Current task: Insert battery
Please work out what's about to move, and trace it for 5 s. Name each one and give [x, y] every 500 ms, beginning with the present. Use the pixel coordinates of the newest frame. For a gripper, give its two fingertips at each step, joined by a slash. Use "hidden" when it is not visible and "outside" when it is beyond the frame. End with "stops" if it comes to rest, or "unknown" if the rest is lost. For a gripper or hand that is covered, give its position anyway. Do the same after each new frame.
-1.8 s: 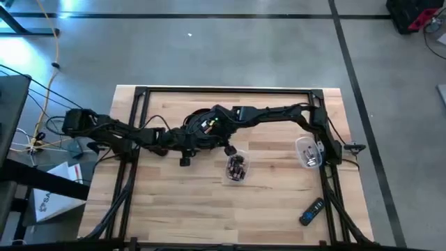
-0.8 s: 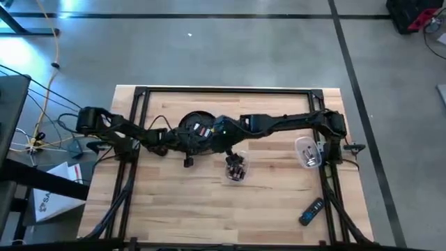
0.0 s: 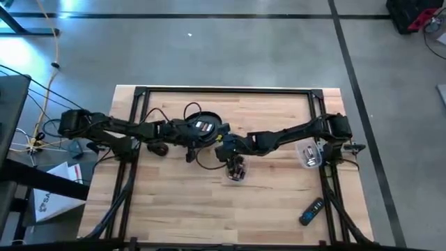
round black wall clock: [203, 130] [208, 128] [211, 130] [206, 130] [216, 112] [223, 102] [238, 102] [260, 105] [277, 107] [275, 110] [273, 113]
left gripper: [203, 133]/[203, 139] [206, 132]/[206, 139] [206, 131]/[206, 140] [195, 126]/[194, 136] [188, 127]/[189, 136] [188, 135]/[189, 144] [188, 140]/[189, 147] [191, 138]/[192, 146] [195, 137]/[195, 145] stops
right gripper: [209, 135]/[211, 147] [211, 135]/[213, 142] [210, 134]/[210, 142] [208, 129]/[208, 137] [216, 111]/[219, 116] [223, 101]/[227, 105] [241, 102]/[243, 107] [262, 105]/[263, 111] [280, 108]/[279, 116] [278, 111]/[278, 118] [277, 114]/[277, 121]

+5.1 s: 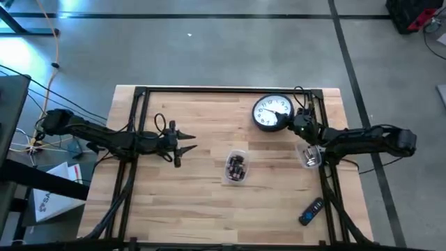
round black wall clock: [273, 113] [268, 112] [267, 111] [266, 113] [267, 116] [265, 116] [260, 115] [256, 115] [259, 115] [263, 115] [277, 112]
left gripper: [196, 137]/[197, 146] [196, 137]/[197, 146] [196, 137]/[197, 146] [196, 137]/[197, 146] [196, 137]/[197, 146] [196, 137]/[197, 146] [196, 133]/[198, 141] [196, 128]/[198, 137] [195, 123]/[198, 131] [195, 118]/[197, 126] [195, 120]/[197, 127]
right gripper: [275, 113]/[276, 121] [270, 116]/[272, 121] [270, 118]/[272, 122] [270, 121]/[272, 125] [270, 119]/[273, 125] [272, 119]/[276, 125] [262, 115]/[267, 121] [252, 112]/[258, 117] [248, 113]/[252, 118] [243, 113]/[246, 118] [255, 112]/[258, 117]

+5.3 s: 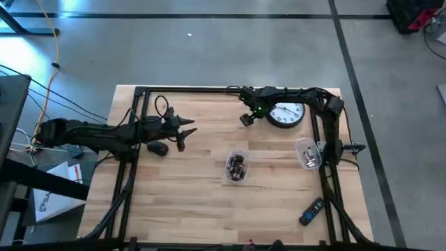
clear tub of dark batteries: [237, 167] [237, 167] [237, 167] [237, 167] [235, 164] [227, 153] [218, 144] stops
left gripper: [195, 121]/[197, 128] [197, 124]/[199, 132] [196, 141]/[198, 149] [196, 158]/[196, 166] [186, 165]/[186, 173] [168, 155]/[166, 166] [160, 145]/[156, 159] [160, 140]/[155, 156] stops
right gripper: [263, 110]/[266, 116] [269, 110]/[272, 116] [258, 133]/[261, 136] [247, 156]/[250, 155] [238, 166]/[241, 164] [229, 156]/[232, 153] [222, 147]/[225, 144] stops

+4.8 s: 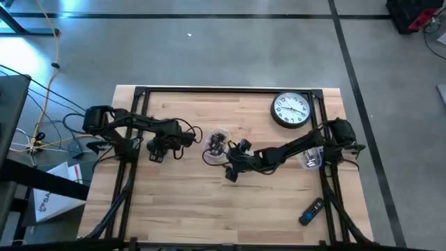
black computer mouse: [157, 147] [157, 147] [157, 147] [157, 147] [157, 146] [157, 146] [156, 145] [164, 147] [181, 153] [197, 160] [202, 167]
left gripper: [161, 140]/[155, 155] [161, 140]/[155, 155] [161, 140]/[155, 155] [161, 140]/[155, 155] [161, 140]/[155, 154] [162, 140]/[156, 154] [160, 139]/[154, 153] [168, 141]/[163, 155] [184, 146]/[180, 160] [200, 152]/[198, 167] [204, 159]/[202, 175]
right gripper: [222, 150]/[224, 147] [221, 150]/[224, 147] [221, 150]/[224, 147] [221, 150]/[224, 147] [221, 150]/[224, 147] [221, 150]/[224, 147] [221, 151]/[224, 147] [222, 162]/[229, 151] [219, 174]/[227, 157] [214, 182]/[219, 163] [207, 184]/[211, 165]

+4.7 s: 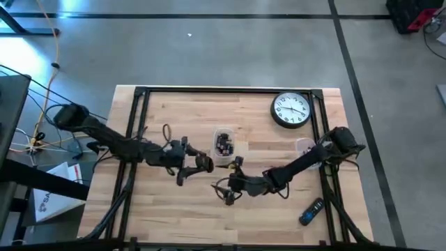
black computer mouse: [204, 163] [200, 170] [201, 174] [203, 173] [205, 169] [208, 167] [214, 166] [219, 166] stops
left gripper: [206, 154]/[205, 170] [203, 162]/[200, 178] [203, 165]/[199, 181] [203, 165]/[201, 181] [200, 164]/[198, 181] [196, 162]/[196, 180] [193, 158]/[194, 175] [189, 153]/[191, 170] [186, 148]/[190, 165] [187, 144]/[191, 160] [188, 140]/[193, 156]
right gripper: [211, 185]/[216, 166] [205, 184]/[208, 165] [199, 182]/[202, 164] [199, 180]/[201, 165] [201, 177]/[203, 162] [203, 174]/[205, 160] [210, 174]/[212, 159] [217, 173]/[219, 159] [222, 173]/[224, 159] stops

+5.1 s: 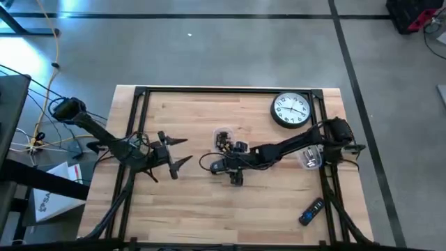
clear tub of dark batteries: [223, 142] [224, 142] [224, 142] [224, 142] [229, 141] [236, 139] [240, 139] [244, 145] [246, 148] stops
left gripper: [188, 139]/[193, 155] [192, 139]/[199, 151] [199, 139]/[206, 151] [204, 141]/[210, 152] [213, 132]/[217, 144] [220, 123]/[224, 130] [231, 126]/[232, 134] [234, 129]/[234, 136] [235, 131]/[235, 138] stops
right gripper: [222, 172]/[222, 155] [222, 160]/[222, 144] [222, 154]/[224, 142] [225, 149]/[227, 139] [228, 145]/[230, 139] [236, 144]/[234, 139] [241, 144]/[238, 139] [244, 148]/[241, 143] stops

